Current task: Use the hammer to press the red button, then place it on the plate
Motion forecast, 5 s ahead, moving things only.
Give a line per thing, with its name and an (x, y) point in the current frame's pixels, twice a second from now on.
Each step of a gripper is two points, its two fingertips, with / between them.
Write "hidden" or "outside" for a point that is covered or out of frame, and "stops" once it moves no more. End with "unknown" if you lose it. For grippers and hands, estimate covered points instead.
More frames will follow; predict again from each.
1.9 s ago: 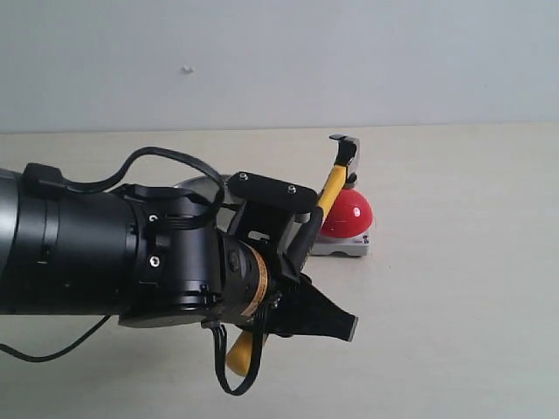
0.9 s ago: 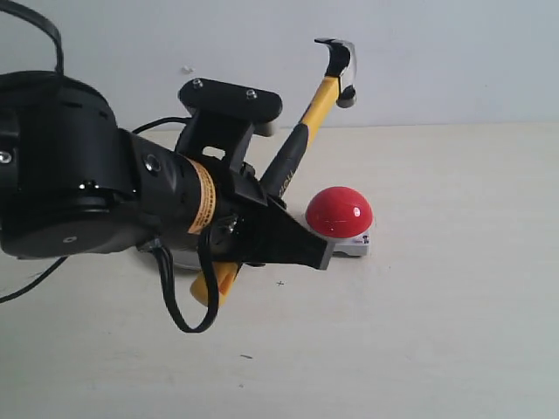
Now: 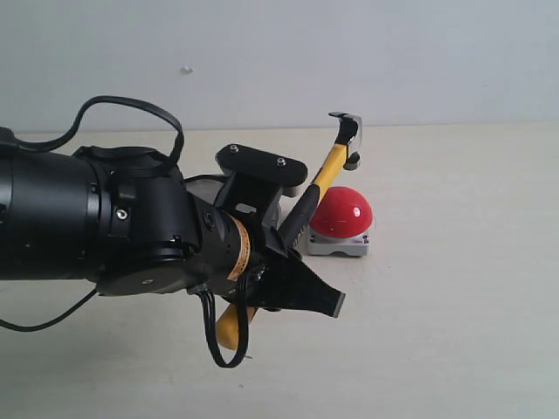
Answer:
yellow and black claw hammer: (291, 230) (292, 232) (296, 237) (291, 221) (286, 204) (296, 180) (285, 153) (205, 169) (192, 192) (189, 201) (198, 198)
robot's left gripper: (276, 277)/(299, 286) (278, 278)/(300, 288) (280, 285)/(303, 295) (277, 268)/(300, 277) (275, 258)/(298, 267) (286, 245)/(309, 256) (281, 185)/(306, 193) (200, 233)/(218, 231) (204, 244)/(219, 239) (202, 244)/(216, 235) (216, 226)/(229, 216)

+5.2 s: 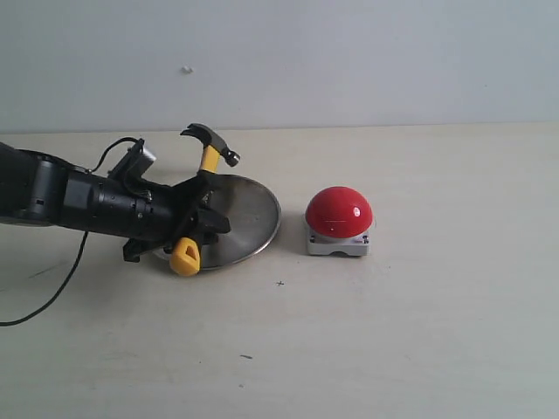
yellow and black claw hammer: (202, 197) (204, 200) (206, 203) (208, 207) (209, 210) (210, 214) (213, 218) stops
robot's left gripper: (218, 234)/(230, 224) (220, 240)/(233, 230) (224, 241)/(236, 230) (222, 241)/(239, 224) (220, 246)/(238, 230) (209, 251)/(228, 233) (200, 250)/(221, 224) (188, 164)/(188, 164) outside outside outside

